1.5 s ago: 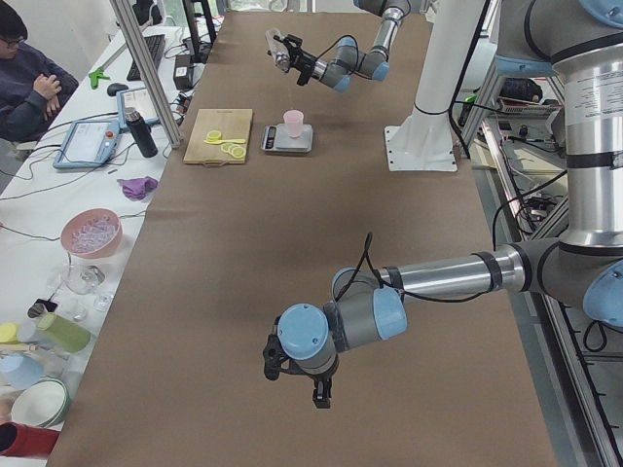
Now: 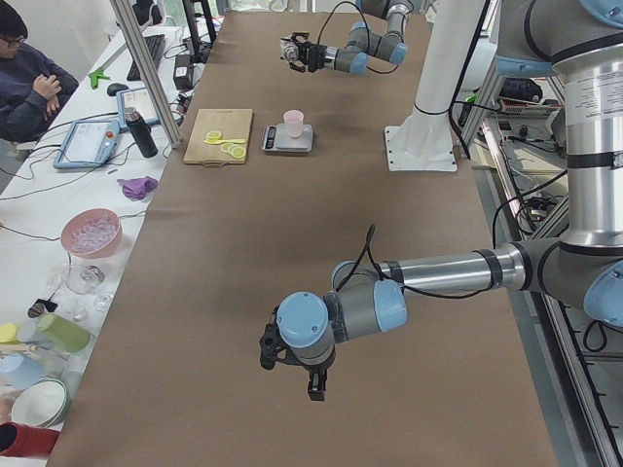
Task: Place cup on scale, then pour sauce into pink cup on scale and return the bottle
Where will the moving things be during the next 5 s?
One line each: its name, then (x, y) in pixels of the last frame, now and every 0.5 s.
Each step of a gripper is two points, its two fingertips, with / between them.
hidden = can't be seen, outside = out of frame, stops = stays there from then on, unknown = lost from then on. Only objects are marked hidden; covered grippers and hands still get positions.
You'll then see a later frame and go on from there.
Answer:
clear glass sauce bottle with metal spout: (291, 51) (293, 55) (294, 60) (294, 59) (293, 53) (290, 53) (287, 55) (282, 62) (285, 66) (288, 70) (291, 74)
left gripper: (284, 46)/(281, 58) (287, 57)/(285, 59) (290, 69)/(288, 60) (291, 70)/(289, 57) (291, 63)/(289, 52) (288, 63)/(286, 53) (284, 63)/(283, 55) (278, 70)/(278, 61) (280, 74)/(281, 65) (284, 78)/(284, 68) (286, 81)/(287, 71)
right gripper: (317, 400)/(315, 392) (316, 397)/(314, 389) (314, 394)/(313, 387) (313, 393)/(312, 385) (313, 392)/(312, 384) (312, 388)/(311, 381) stops

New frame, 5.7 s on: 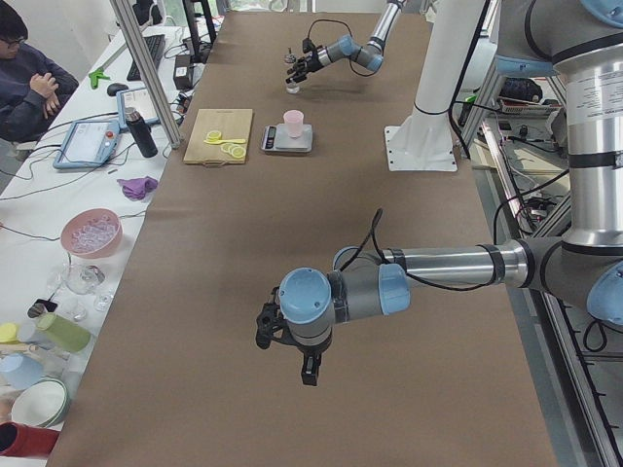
left gripper: (286, 82)/(287, 72) (287, 82)/(287, 72) (287, 83)/(288, 71) (288, 84)/(289, 71) (291, 85)/(291, 72) (302, 81)/(301, 69) (314, 77)/(312, 65) (312, 63)/(309, 52) (304, 46)/(301, 34) (296, 29)/(293, 18) outside

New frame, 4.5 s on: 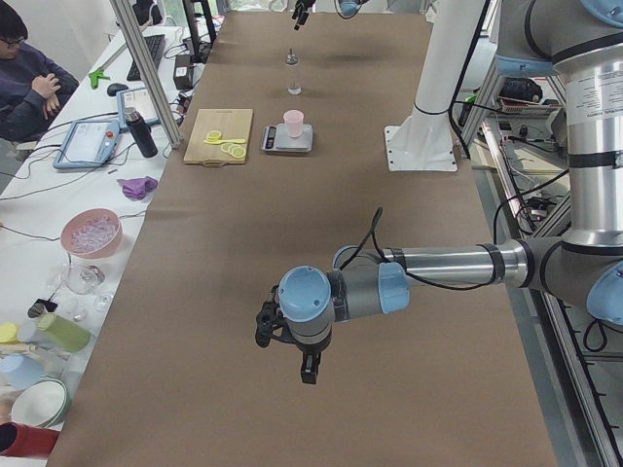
right gripper: (309, 383)/(308, 376) (310, 385)/(309, 377) (310, 386)/(309, 378) (309, 386)/(308, 378) (308, 384)/(307, 376) (306, 378)/(305, 370) (301, 368)/(301, 360) (296, 358)/(296, 351) (295, 359)/(296, 352) (297, 368)/(298, 360) (295, 368)/(297, 361)

